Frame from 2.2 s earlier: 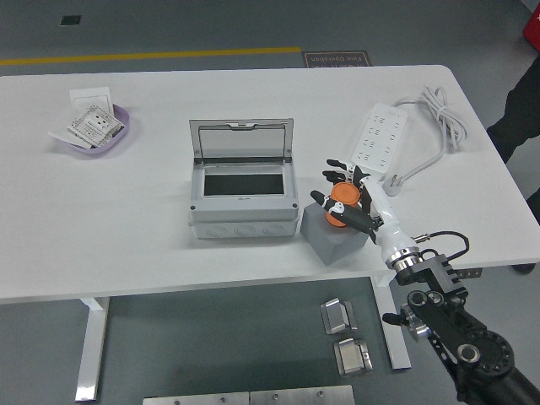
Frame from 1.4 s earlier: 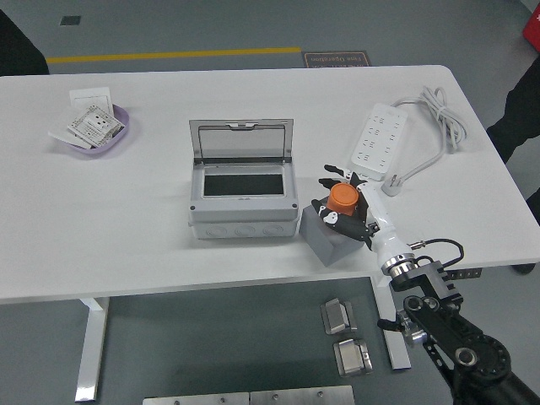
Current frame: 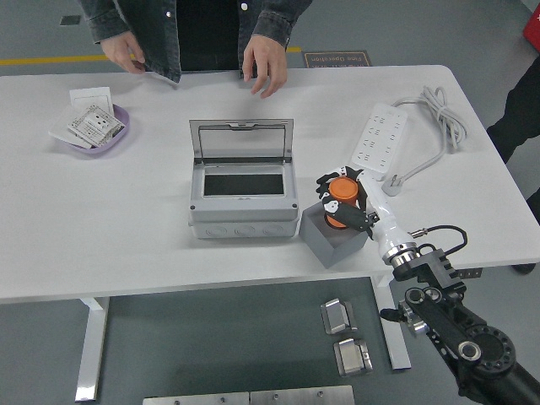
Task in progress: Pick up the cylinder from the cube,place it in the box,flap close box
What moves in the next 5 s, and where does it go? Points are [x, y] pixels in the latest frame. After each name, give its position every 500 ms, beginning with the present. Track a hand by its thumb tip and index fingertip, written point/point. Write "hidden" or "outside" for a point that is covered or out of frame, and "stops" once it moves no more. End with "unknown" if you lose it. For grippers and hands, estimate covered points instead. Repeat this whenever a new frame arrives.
orange cylinder: [341, 202] [323, 177] [288, 154] [251, 164] [271, 165] [261, 170] [257, 172] [262, 176] [264, 180] [262, 182] [259, 185]
white and black robot hand: [323, 195]/[318, 181] [302, 176]/[295, 161] [263, 161]/[255, 145] [228, 175]/[218, 160] [251, 172]/[241, 161] [238, 178]/[229, 166] [233, 180]/[222, 166] [236, 184]/[223, 165] [235, 189]/[224, 165] [227, 189]/[221, 157] [224, 189]/[220, 153]
human hand on the left: [143, 61]/[141, 72] [224, 93]/[219, 118] [230, 114]/[229, 142] [231, 112]/[227, 142] [229, 110]/[225, 138] stops
human hand on the right: [246, 80]/[254, 92] [250, 112]/[251, 137] [248, 116]/[251, 150] [248, 112]/[251, 145] stops

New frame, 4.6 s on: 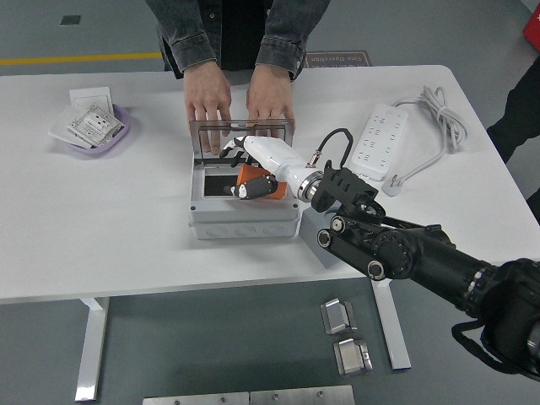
transparent hinged box lid: [241, 140] [241, 140] [241, 140] [241, 140] [241, 140] [241, 141] [241, 145] [241, 154] [241, 164] [242, 178] [242, 179]
white and black robot hand: [225, 189]/[220, 155] [223, 189]/[220, 152] [209, 188]/[206, 149] [203, 167]/[203, 127] [214, 145]/[218, 108] [221, 141]/[226, 105] [219, 162]/[221, 123] [220, 178]/[219, 138] [225, 193]/[222, 153] [240, 192]/[240, 152] [283, 161]/[286, 117]
human hand on the left: [229, 108]/[227, 135] [229, 108]/[227, 135] [229, 108]/[227, 135] [229, 109]/[228, 136] outside outside outside outside outside [154, 4]/[148, 8] outside
human hand on the right: [248, 108]/[251, 141] [248, 108]/[251, 141] [248, 108]/[251, 141] [247, 106]/[244, 145] [244, 110]/[240, 149] [241, 114]/[239, 150] [240, 114]/[239, 148] [240, 115]/[244, 140] [240, 132]/[256, 141] [221, 127]/[241, 127] [155, 54]/[165, 62]

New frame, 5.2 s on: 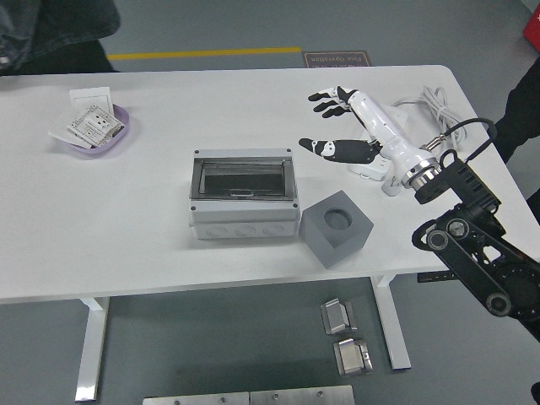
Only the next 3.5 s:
white and black robot hand: [300, 142]/[309, 98] [351, 140]/[364, 110] [404, 151]/[384, 112] [413, 144]/[392, 103] [416, 143]/[395, 101] stops

